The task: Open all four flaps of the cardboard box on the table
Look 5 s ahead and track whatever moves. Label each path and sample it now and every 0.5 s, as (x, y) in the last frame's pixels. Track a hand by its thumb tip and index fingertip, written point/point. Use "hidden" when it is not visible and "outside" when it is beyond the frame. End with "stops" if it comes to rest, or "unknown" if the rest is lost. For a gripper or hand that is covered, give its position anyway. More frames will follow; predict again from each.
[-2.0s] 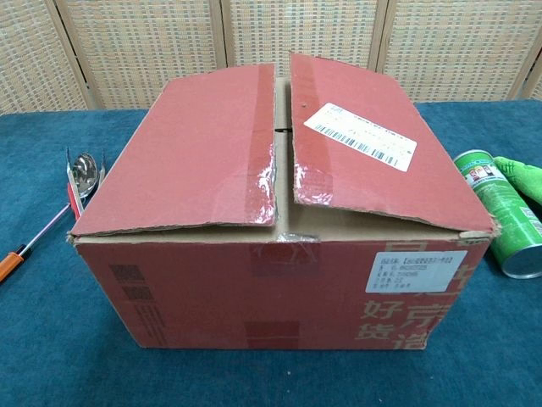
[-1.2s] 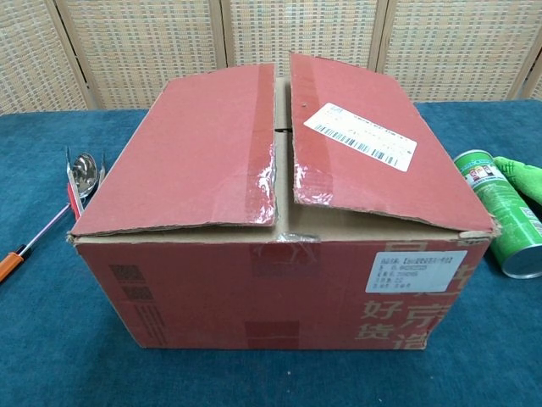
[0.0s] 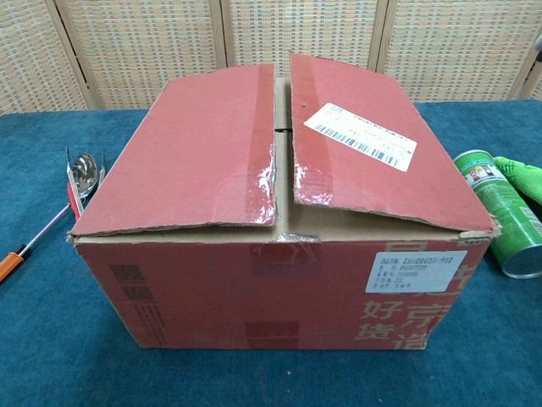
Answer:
right robot hand: outside (498, 0)/(400, 31) (400, 4)/(315, 35) (351, 28)/(281, 73) (342, 62)/(280, 104) (336, 71)/(282, 116) (339, 60)/(295, 113) (351, 26)/(308, 85) (376, 0)/(329, 55) (411, 0)/(363, 44) (457, 0)/(406, 24)

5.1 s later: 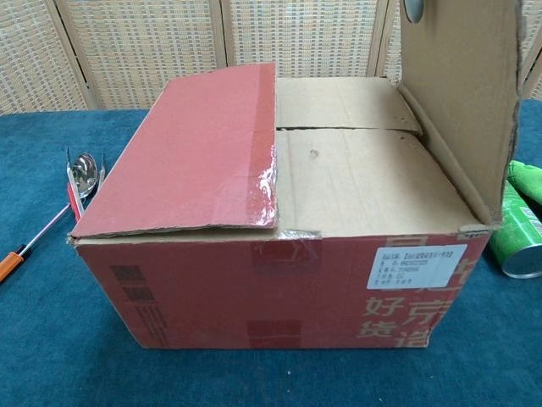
left robot hand: outside outside outside outside outside (12, 14)/(36, 49) (91, 5)/(155, 52) (226, 29)/(257, 87) (281, 51)/(298, 107) (296, 83)/(299, 135) (297, 78)/(283, 127)
right robot hand: (466, 0)/(415, 19) outside outside outside (540, 0)/(500, 14) (540, 4)/(512, 25) outside outside outside outside outside

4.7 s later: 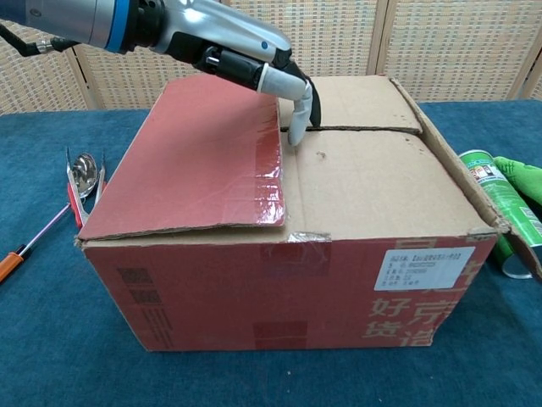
left robot hand: (302, 90)/(294, 142) (294, 69)/(276, 117) (260, 13)/(240, 70) (189, 0)/(174, 19) (85, 0)/(82, 2) (0, 0)/(0, 2) (0, 8)/(18, 18) (8, 42)/(44, 17) (70, 62)/(99, 31) (130, 111)/(169, 36) (157, 135)/(198, 53)

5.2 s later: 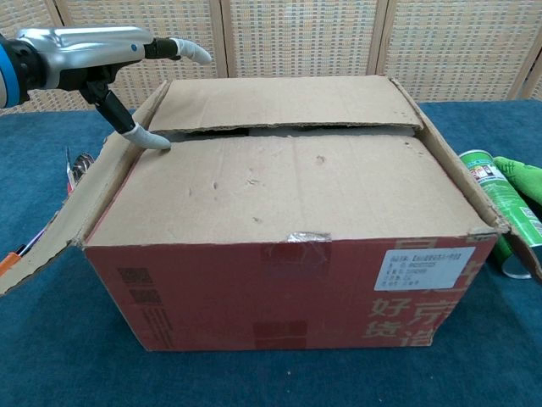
red cardboard box: (286, 209) (286, 209) (286, 209) (286, 209) (286, 209) (286, 201) (286, 192) (286, 191) (286, 191) (286, 207) (286, 209)
left robot hand: (168, 145)/(209, 60) (177, 137)/(213, 52) (180, 137)/(214, 54) (182, 136)/(215, 52) (179, 110)/(207, 20) (171, 54)/(193, 0) (173, 6)/(194, 0) (187, 0)/(205, 0) (190, 5)/(211, 0) (184, 15)/(208, 0) (197, 3)/(200, 8)

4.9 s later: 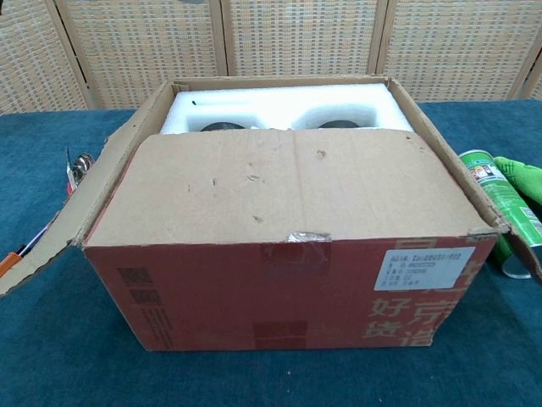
red cardboard box: (286, 209) (286, 209) (286, 209) (286, 209) (286, 210) (286, 208) (286, 197) (286, 188) (286, 188) (286, 188) (286, 199)
left robot hand: (201, 0)/(203, 0) (184, 16)/(189, 42) (179, 68)/(185, 99) (193, 103)/(195, 131) (203, 114)/(201, 140) (186, 41)/(196, 94) (137, 0)/(186, 39) (81, 0)/(143, 3) (28, 0)/(93, 1) (0, 0)/(38, 7) (0, 0)/(2, 24)

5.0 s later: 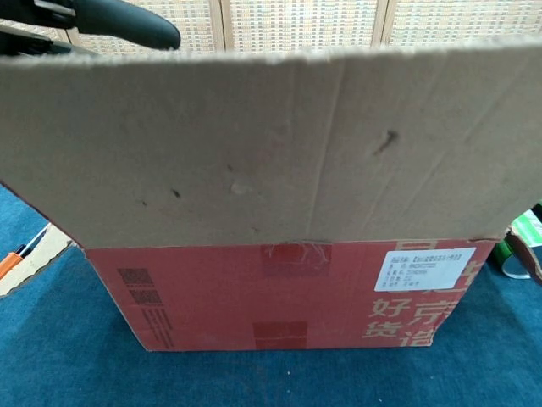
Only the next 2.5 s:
red cardboard box: (286, 199) (286, 231) stops
left robot hand: (0, 0)/(0, 25) (0, 0)/(0, 89) (0, 33)/(63, 82) (0, 60)/(62, 72) outside outside

